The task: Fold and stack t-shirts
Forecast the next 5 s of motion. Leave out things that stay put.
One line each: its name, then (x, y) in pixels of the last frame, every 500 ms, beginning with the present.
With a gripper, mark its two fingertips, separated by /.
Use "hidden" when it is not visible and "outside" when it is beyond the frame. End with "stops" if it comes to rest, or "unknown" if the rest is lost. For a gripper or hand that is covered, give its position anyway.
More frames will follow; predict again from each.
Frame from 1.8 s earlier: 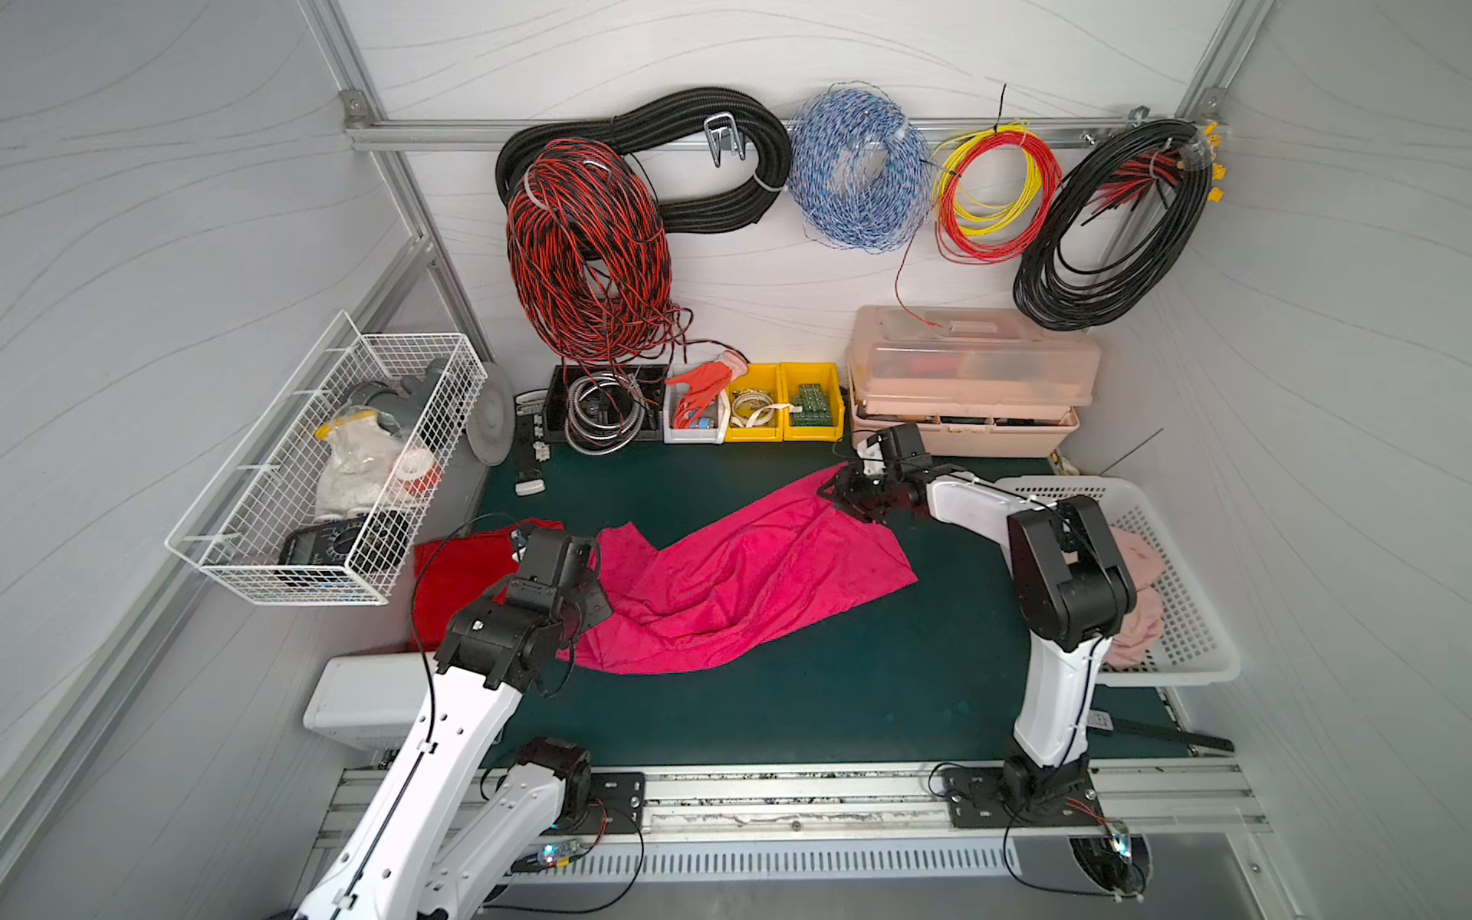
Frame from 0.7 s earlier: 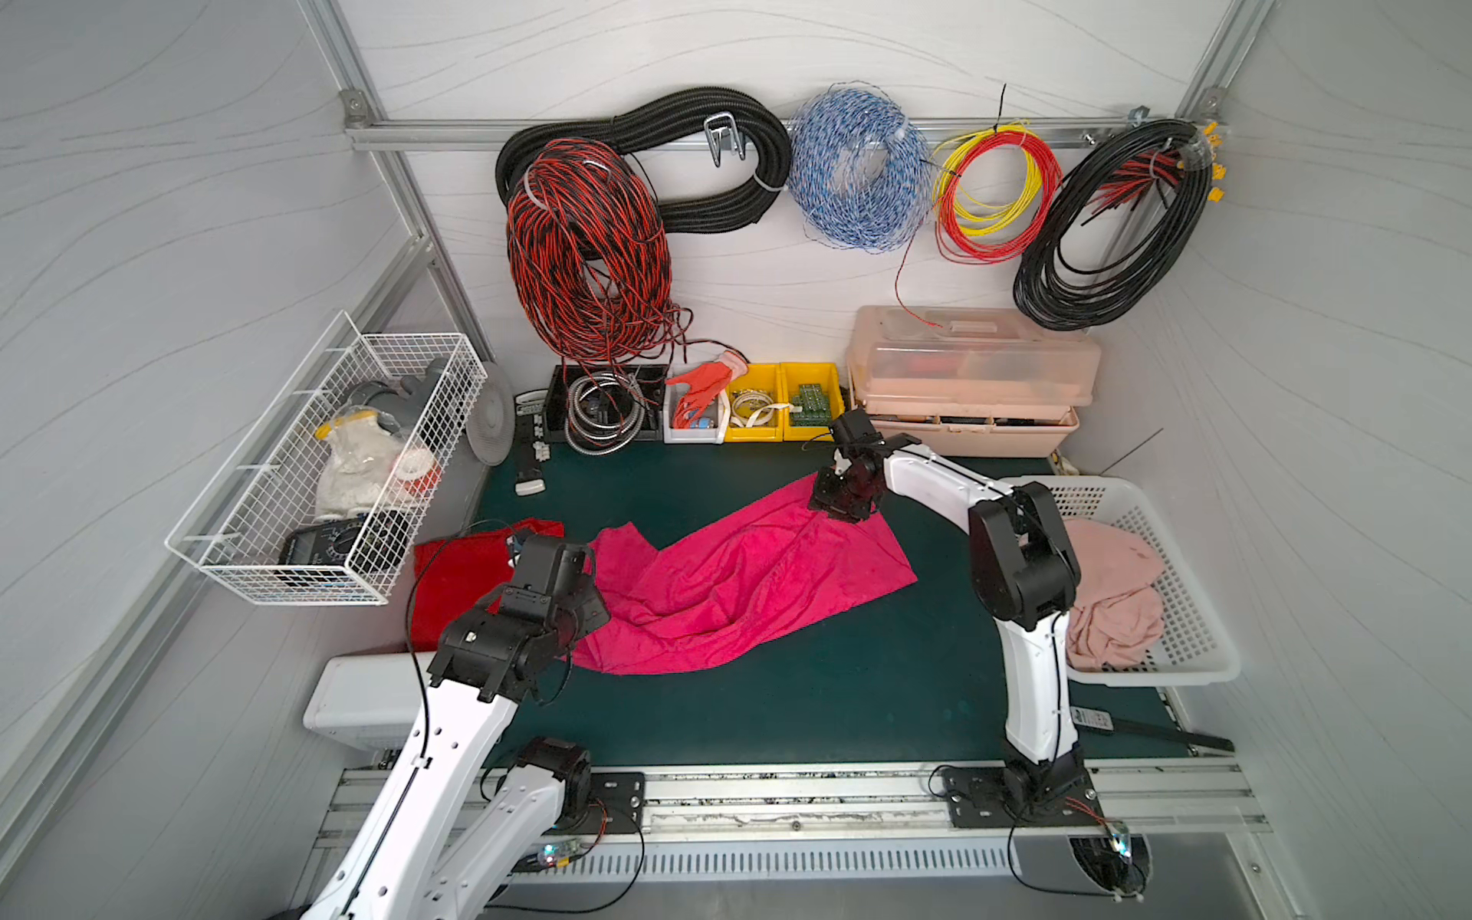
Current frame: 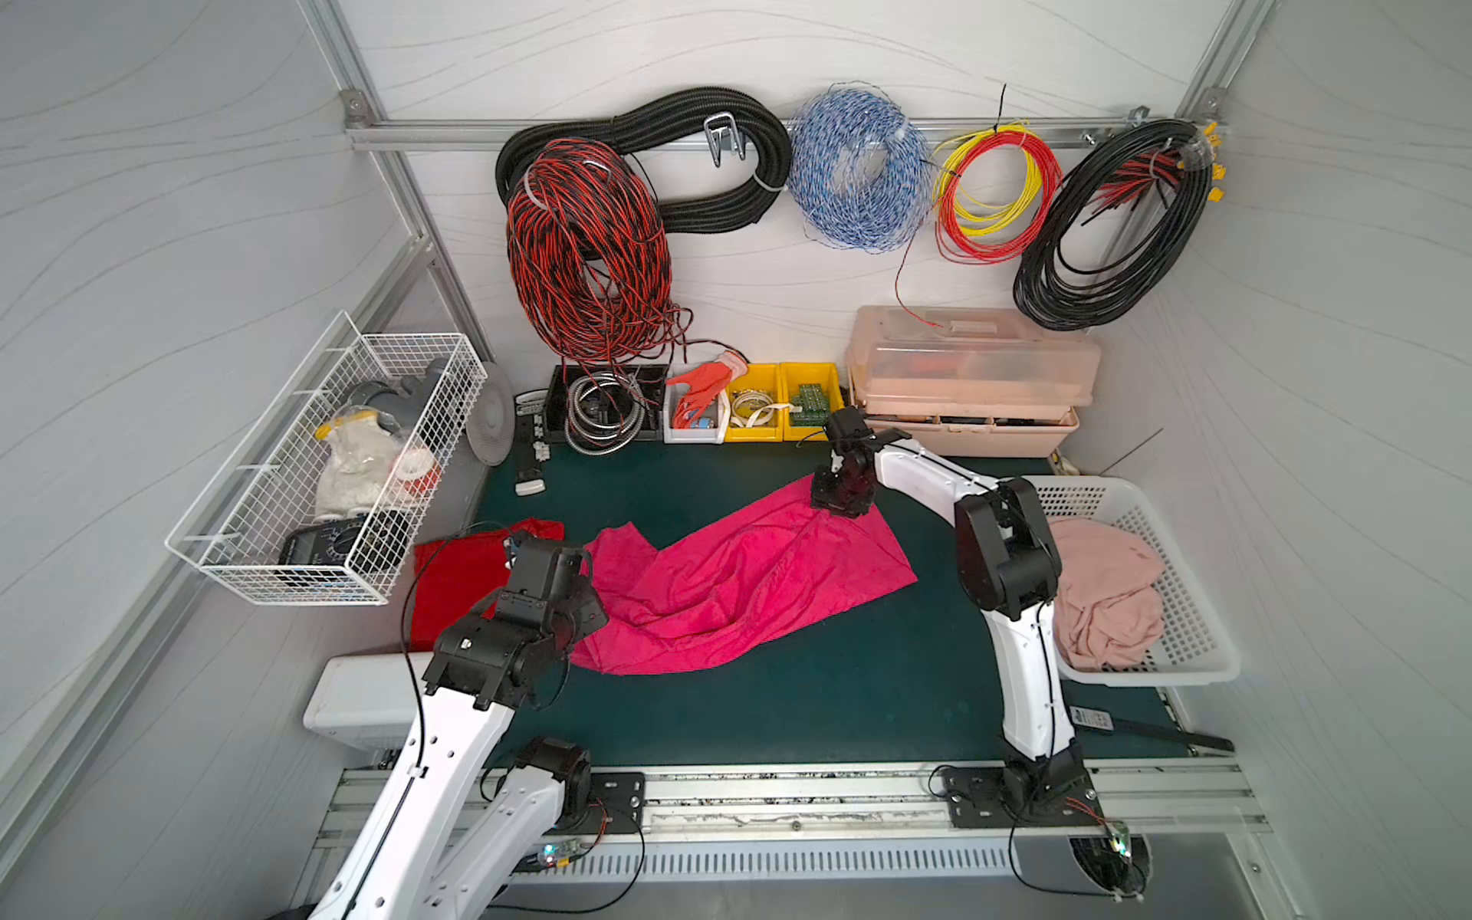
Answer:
bright pink t-shirt: (736, 584) (736, 584) (716, 559) (704, 561) (704, 649) (747, 565) (761, 549) (740, 611) (739, 623) (770, 559) (774, 539)
left gripper: (586, 621)/(580, 626) (586, 621)/(580, 626) (588, 537)/(581, 542) (527, 545)/(518, 547) (386, 545)/(377, 543) (512, 425)/(505, 421) (564, 363)/(557, 358) (531, 366)/(524, 360) (555, 369)/(548, 364) (665, 370)/(658, 373) (631, 370)/(626, 367)
right gripper: (814, 504)/(839, 513) (826, 508)/(835, 513) (890, 474)/(895, 480) (943, 517)/(945, 524) (1065, 497)/(1065, 506) (1024, 455)/(1026, 464) (1011, 436)/(1013, 445) (1029, 442)/(1030, 451) (1015, 447)/(1015, 455) (952, 449)/(954, 455) (971, 414)/(974, 423)

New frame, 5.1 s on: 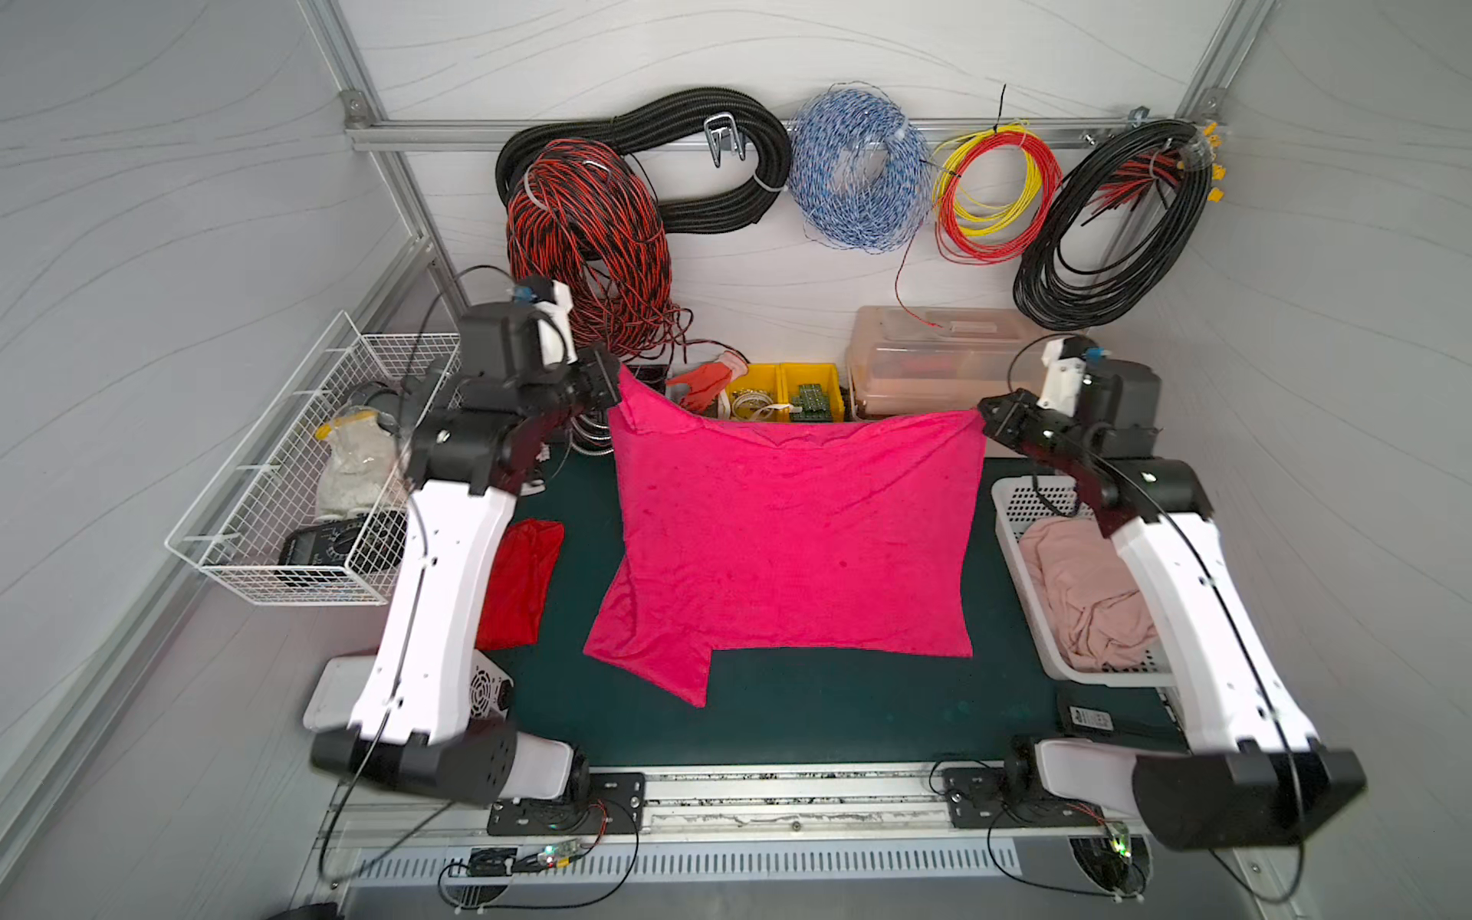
bright pink t-shirt: (775, 534) (704, 568) (732, 576) (758, 573) (768, 570) (768, 574) (768, 584) stops
left gripper: (621, 368)/(616, 363) (423, 444)/(414, 439) (561, 368)/(555, 364) (651, 381)/(645, 382) (669, 421)/(662, 426) (660, 440)/(653, 445) (649, 495)/(642, 500) (644, 514)/(638, 518) (644, 513)/(626, 525) (646, 485)/(621, 499) (635, 495)/(614, 506)
right gripper: (978, 405)/(980, 414) (1109, 421)/(1109, 430) (1023, 406)/(1025, 415) (956, 426)/(960, 434) (935, 448)/(939, 455) (936, 454)/(940, 461) (947, 472)/(952, 479) (944, 483)/(951, 490) (937, 482)/(954, 498) (890, 483)/(911, 499) (886, 492)/(906, 508)

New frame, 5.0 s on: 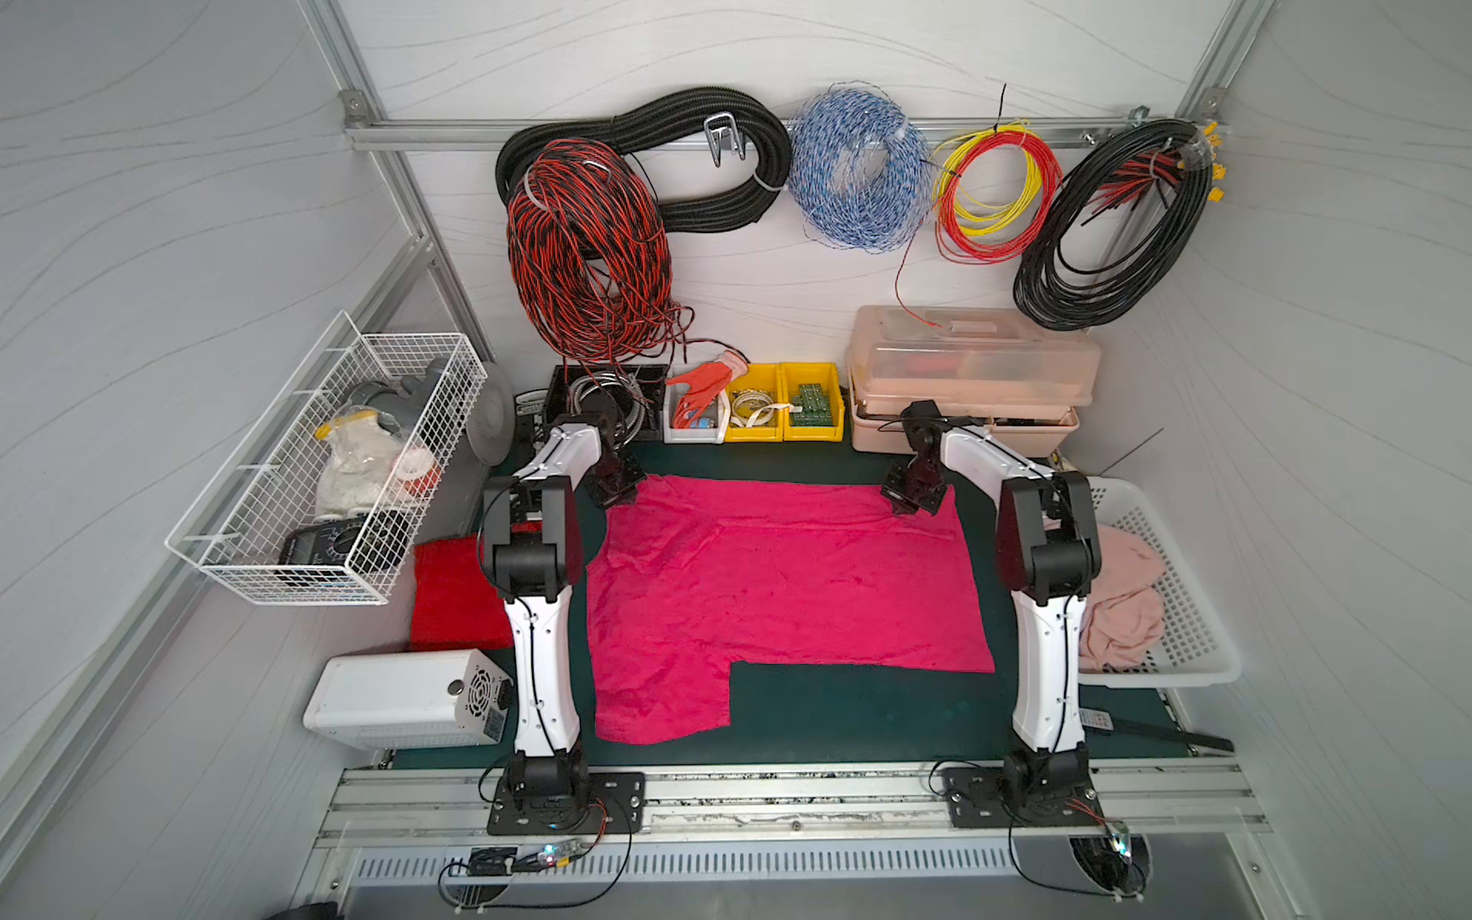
left gripper: (635, 495)/(614, 506) (620, 486)/(605, 497) (616, 477)/(596, 493) (625, 502)/(597, 521) (633, 524)/(598, 544) (635, 534)/(598, 552) (635, 545)/(600, 561) stops
right gripper: (886, 492)/(906, 508) (883, 480)/(903, 496) (856, 481)/(878, 500) (764, 508)/(782, 526) (690, 529)/(706, 548) (690, 534)/(707, 551) (692, 545)/(711, 559) (667, 511)/(688, 527) (681, 550)/(699, 563) (682, 537)/(699, 550) (661, 501)/(680, 515)

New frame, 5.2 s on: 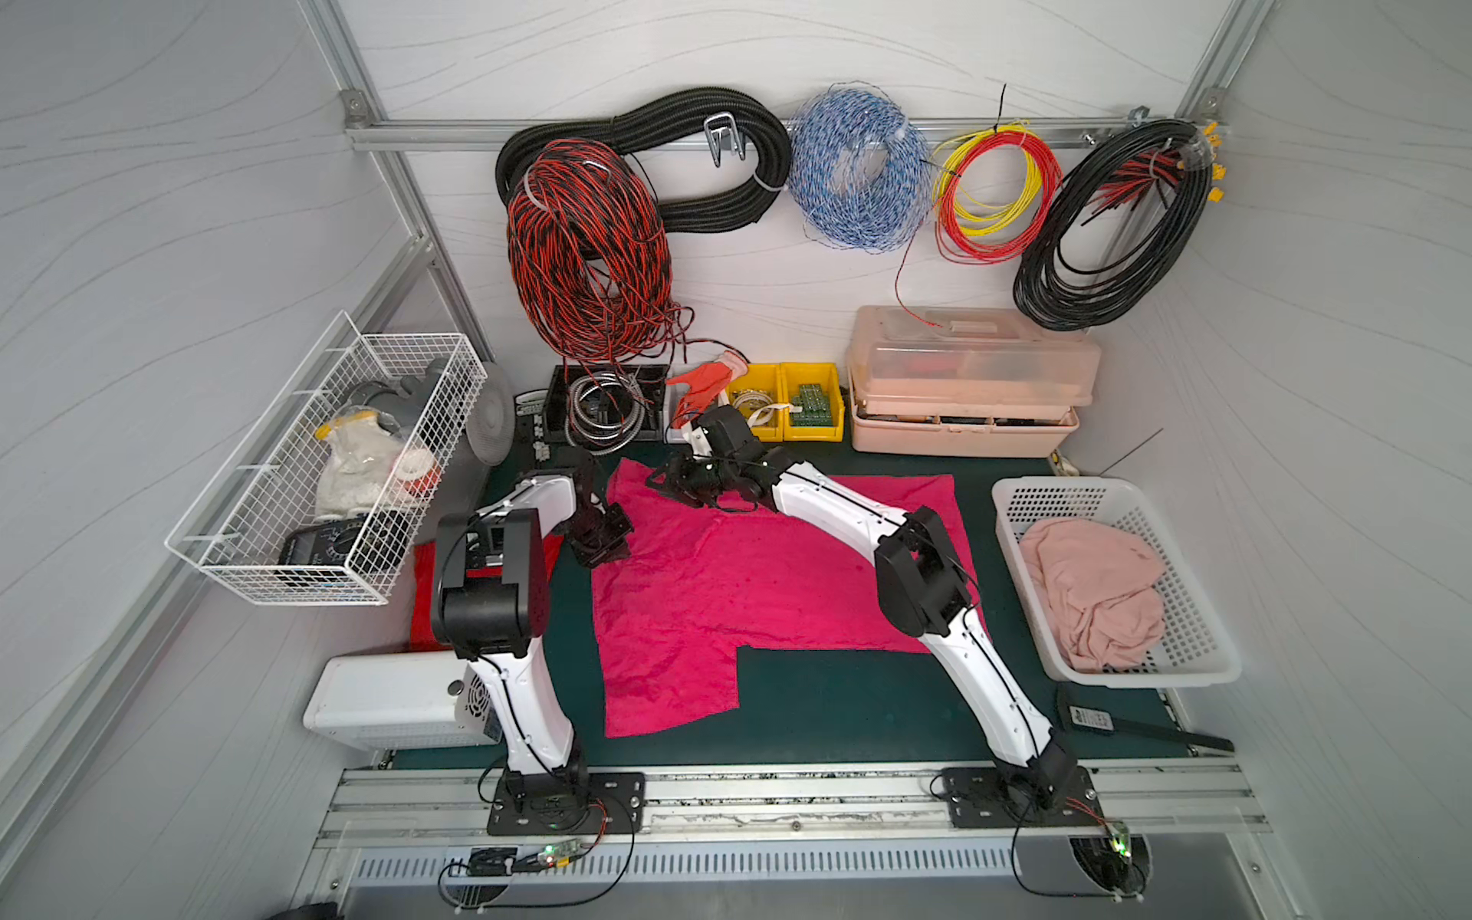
right gripper: (646, 481)/(667, 495) (699, 536)/(715, 550) (692, 524)/(711, 536) (655, 511)/(676, 524) (681, 535)/(700, 549) (685, 534)/(706, 547) (644, 485)/(667, 499) (678, 520)/(699, 534) stops

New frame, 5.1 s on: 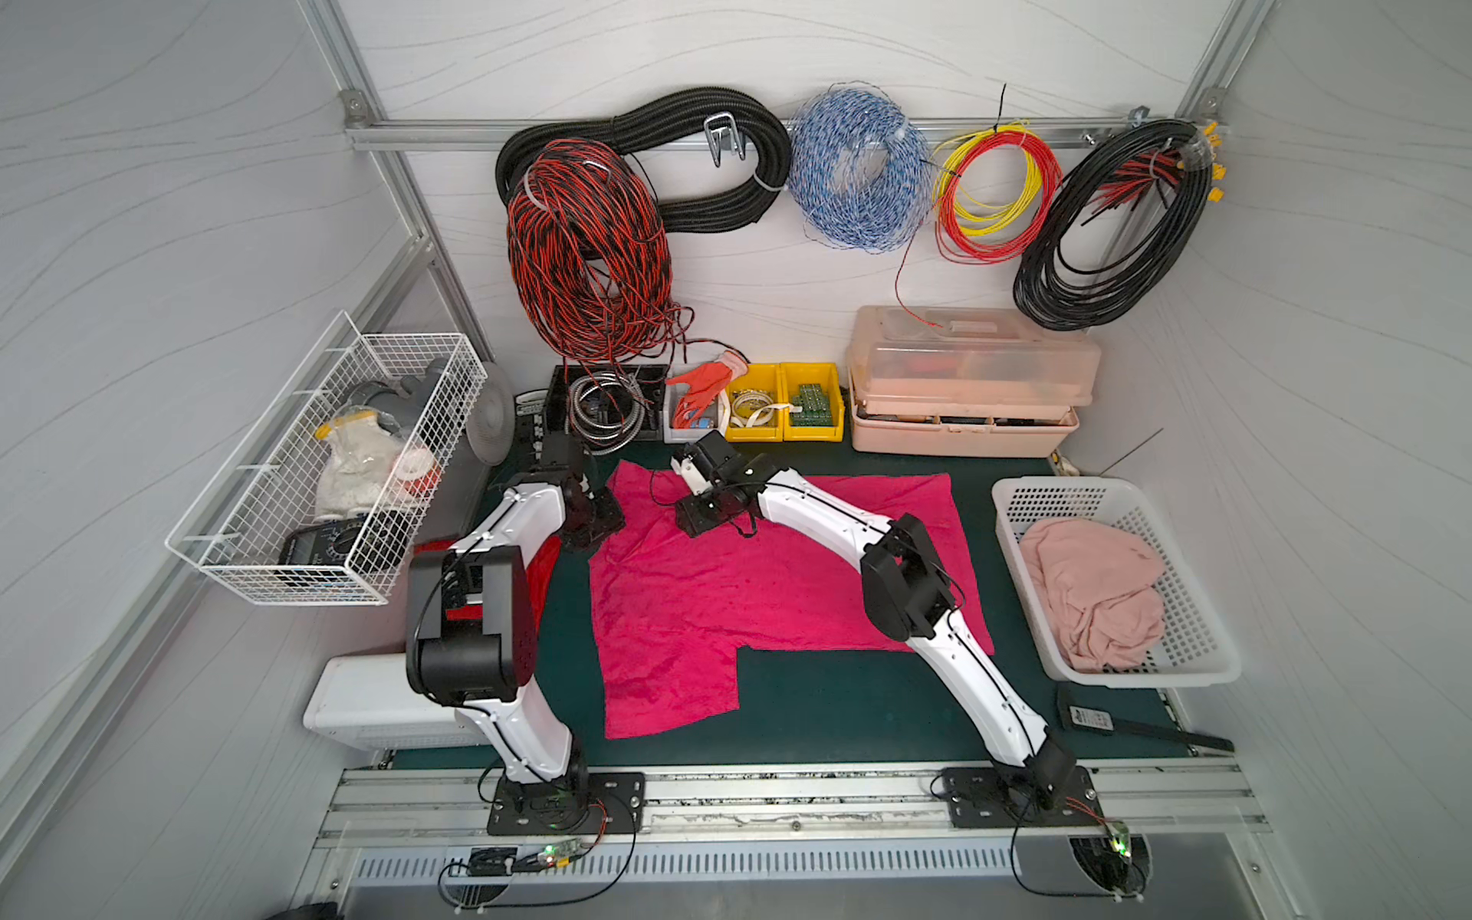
right gripper: (678, 527)/(692, 536) (675, 517)/(690, 528) (672, 508)/(688, 520) (673, 518)/(690, 529) (676, 520)/(692, 531) (684, 522)/(698, 534) (697, 531)/(712, 541) (714, 545)/(729, 554) (707, 531)/(722, 540) (684, 515)/(700, 522) (694, 538)/(711, 543)

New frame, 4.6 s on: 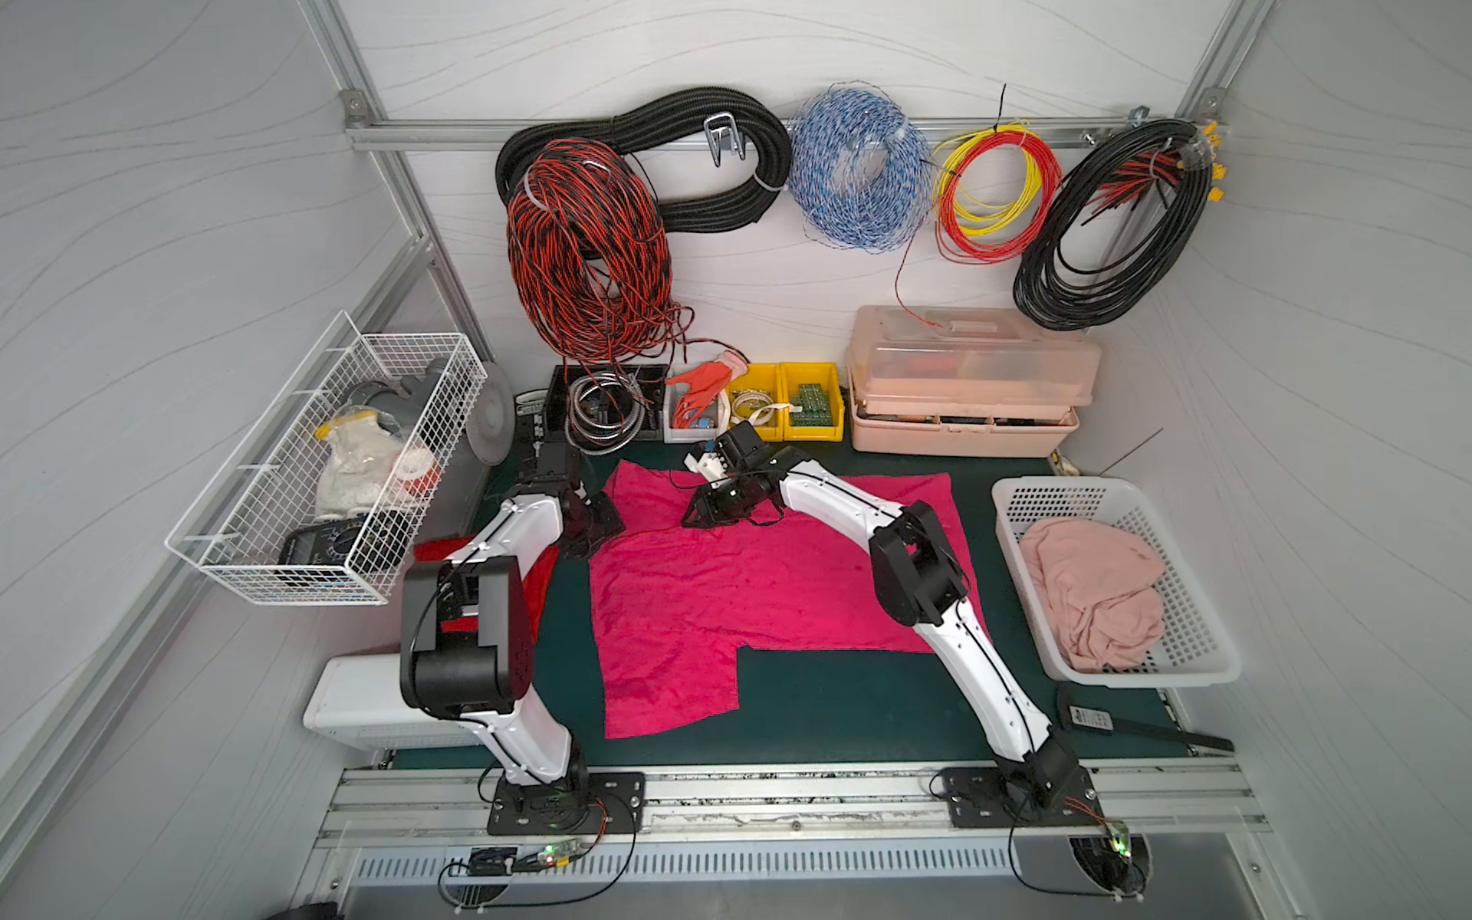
left gripper: (623, 527)/(591, 552) (623, 527)/(591, 552) (632, 527)/(597, 549) (640, 612)/(603, 632) (642, 705)/(606, 717) (646, 734)/(613, 743) (651, 746)/(621, 755) (649, 750)/(621, 757) (637, 750)/(623, 754) (626, 742)/(613, 745) (618, 718)/(607, 720)
right gripper: (683, 522)/(699, 529) (696, 542)/(714, 547) (736, 543)/(754, 550) (811, 584)/(834, 598) (845, 619)/(873, 635) (847, 619)/(877, 634) (852, 615)/(882, 629) (856, 609)/(886, 623) (858, 614)/(888, 628) (899, 626)/(916, 639) (929, 634)/(938, 645)

